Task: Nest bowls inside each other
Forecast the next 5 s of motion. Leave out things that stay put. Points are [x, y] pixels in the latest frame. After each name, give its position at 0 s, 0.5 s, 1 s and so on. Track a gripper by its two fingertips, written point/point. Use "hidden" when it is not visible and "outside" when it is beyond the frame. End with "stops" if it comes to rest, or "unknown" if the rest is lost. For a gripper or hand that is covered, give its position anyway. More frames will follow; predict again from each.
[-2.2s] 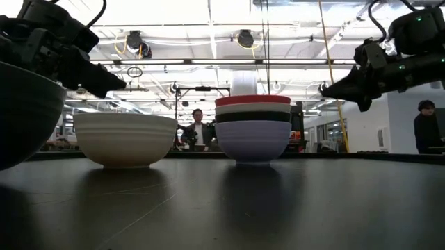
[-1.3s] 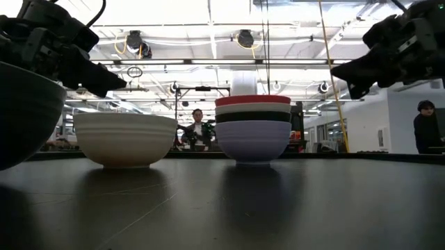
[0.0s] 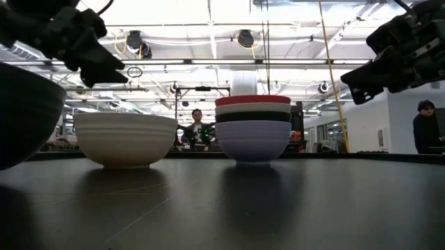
cream bowl: [125, 139] [125, 139] [125, 139] [125, 139] [125, 139] [125, 139] [125, 139] [124, 134] [125, 124] [129, 93] [133, 62]
left gripper: [128, 81]/[124, 67] [123, 109]/[126, 96] [125, 126]/[124, 113] [122, 130]/[121, 119] [115, 132]/[114, 123] [112, 133]/[112, 128] [111, 133]/[112, 131] [116, 127]/[117, 126] [122, 118]/[123, 117] [124, 97]/[126, 95] [127, 76]/[129, 74]

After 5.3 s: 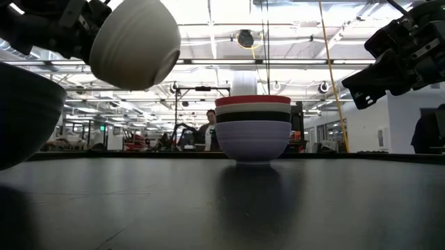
cream bowl: [136, 44] [138, 44] [135, 34] [139, 23] [173, 25] [209, 38] [242, 57] [248, 82] [240, 95] [227, 102] [225, 104]
lavender bowl: [253, 142] [253, 142] [253, 142] [253, 142] [253, 142] [253, 142] [253, 142] [253, 141] [243, 141] [228, 141] [226, 141]
black bowl: [253, 132] [253, 132] [253, 132] [253, 132] [253, 132] [253, 132] [253, 132] [252, 132] [243, 131] [228, 129] [226, 130]
light grey bowl: [253, 124] [253, 124] [253, 124] [253, 124] [253, 124] [253, 124] [253, 124] [252, 123] [243, 121] [228, 120] [226, 120]
red bowl: [253, 116] [253, 116] [253, 116] [253, 116] [253, 116] [253, 116] [253, 116] [252, 115] [243, 114] [228, 112] [225, 112]
left gripper: [129, 64]/[131, 61] [132, 63]/[135, 60] [132, 56]/[134, 53] [137, 48]/[139, 45] [170, 49]/[171, 46] [205, 57]/[207, 54] [235, 71]/[237, 69] [235, 91]/[236, 89] [226, 97]/[227, 95] [217, 99]/[218, 97] [217, 99]/[218, 97]

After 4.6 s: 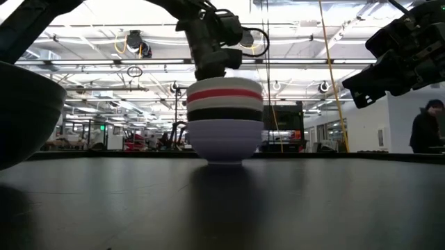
left gripper: [215, 99]/[216, 98] [217, 99]/[219, 97] [219, 99]/[221, 95] [217, 78]/[219, 71] [210, 24]/[211, 13] [167, 36]/[166, 25] [129, 48]/[127, 37] [121, 66]/[117, 55] [120, 78]/[113, 67] [102, 89]/[102, 68] [81, 97]/[81, 62]

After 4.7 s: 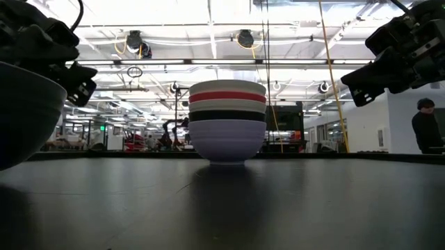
dark grey-green bowl: [7, 115] [7, 115] [7, 115] [7, 115] [7, 115] [7, 115] [7, 115] [16, 97] [44, 67] [79, 57] [78, 47]
left gripper: [90, 97]/[97, 71] [75, 97]/[70, 57] [42, 100]/[27, 77] [20, 104]/[6, 91] [6, 108]/[0, 101] [3, 110]/[0, 106] [1, 110]/[0, 109] [10, 98]/[8, 96] [35, 76]/[34, 74] [66, 68]/[67, 65] [71, 62]/[72, 59]

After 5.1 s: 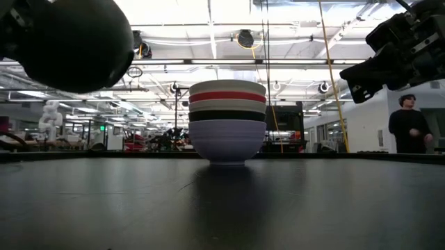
dark grey-green bowl: [78, 44] [88, 33] [121, 29] [165, 23] [200, 29] [214, 33] [222, 51] [228, 57] [221, 68] [223, 74] [222, 89]
left gripper: [72, 61]/[73, 58] [85, 53]/[86, 51] [120, 50]/[122, 47] [163, 40]/[165, 37] [195, 44]/[196, 41] [206, 48]/[207, 46] [210, 63]/[211, 61] [213, 67]/[215, 65] [208, 74]/[209, 72] [210, 77]/[211, 75] [211, 87]/[213, 85]

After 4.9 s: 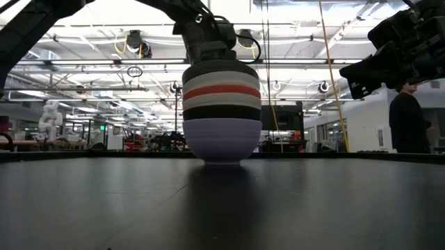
cream bowl: [221, 99] [228, 99] [234, 97] [237, 94] [241, 94] stops
dark grey-green bowl: [221, 88] [227, 90] [234, 89] [236, 83] [240, 82] stops
lavender bowl: [222, 140] [229, 140] [236, 140] [238, 140] [242, 140] stops
black bowl: [222, 128] [229, 128] [236, 127] [238, 126] [242, 126] stops
light grey bowl: [222, 117] [229, 117] [235, 116] [238, 115] [242, 114] stops
red bowl: [222, 109] [229, 109] [235, 108] [237, 106] [241, 105] stops
left gripper: [211, 87]/[212, 85] [215, 85]/[216, 83] [218, 83]/[220, 81] [220, 80]/[222, 78] [222, 78]/[223, 76] [222, 78]/[224, 75] [220, 79]/[229, 71] [208, 60]/[211, 47] [184, 25]/[186, 19] [159, 40]/[160, 36] [141, 57]/[142, 53]

